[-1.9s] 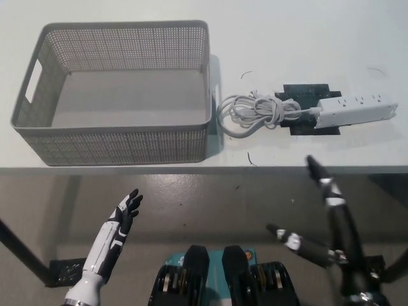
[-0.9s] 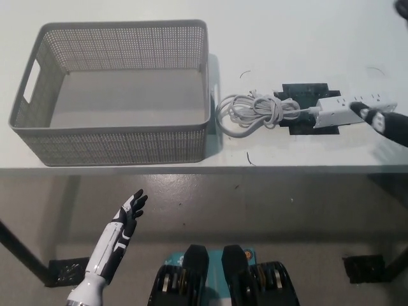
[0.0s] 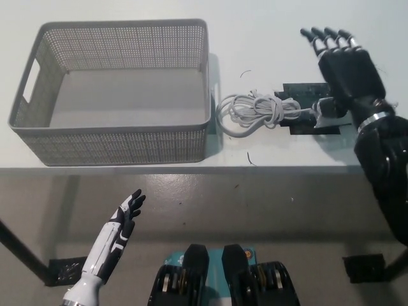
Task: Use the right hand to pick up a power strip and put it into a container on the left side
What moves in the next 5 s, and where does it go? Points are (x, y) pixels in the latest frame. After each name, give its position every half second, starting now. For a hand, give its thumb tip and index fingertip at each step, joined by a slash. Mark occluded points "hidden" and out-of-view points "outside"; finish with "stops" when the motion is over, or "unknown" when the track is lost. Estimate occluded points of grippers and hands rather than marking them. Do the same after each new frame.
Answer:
white power strip with coiled cord: (309, 113) (309, 113) (309, 113) (309, 113) (309, 110) (309, 106) (307, 114) (305, 114) (305, 92) (316, 20) (252, 2)
right robot hand: (315, 107)/(302, 31) (316, 126)/(300, 57) (311, 122)/(298, 54) (304, 119)/(295, 52) (301, 114)/(291, 57) (306, 110)/(302, 68) (301, 108)/(293, 76) (296, 99)/(283, 59) (296, 68)/(286, 27) (322, 0)/(312, 0) (265, 0)/(252, 0)

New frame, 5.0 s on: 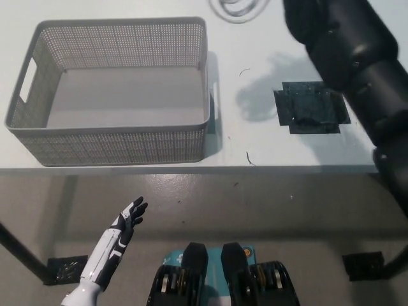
white power strip with coiled cord: (252, 2) (165, 18) (100, 54) (126, 54) (131, 84) (123, 112) (118, 122) stops
left robot hand: (131, 228)/(142, 197) (132, 229)/(143, 198) (136, 229)/(148, 195) (137, 228)/(151, 192) (139, 226)/(152, 191) (140, 225)/(152, 192) (140, 225)/(152, 192) (140, 226)/(152, 194) (140, 229)/(152, 197) (139, 233)/(151, 203) (138, 238)/(150, 208)
right robot hand: (265, 0)/(252, 0) (161, 0)/(143, 0) (78, 11)/(57, 0) (109, 7)/(90, 0) (121, 56)/(109, 26) (148, 88)/(139, 59) (161, 58)/(162, 34) outside (335, 0)/(360, 0) (332, 31)/(359, 8) (360, 8)/(398, 2)

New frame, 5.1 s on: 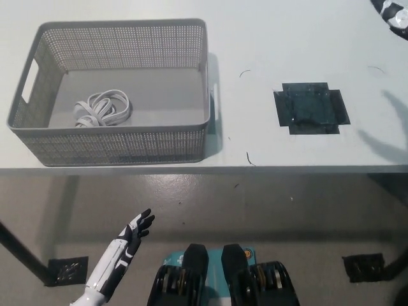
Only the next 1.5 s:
right robot hand: (367, 0)/(407, 0) (353, 101)/(407, 22) (310, 203)/(359, 114) (280, 259)/(309, 183)

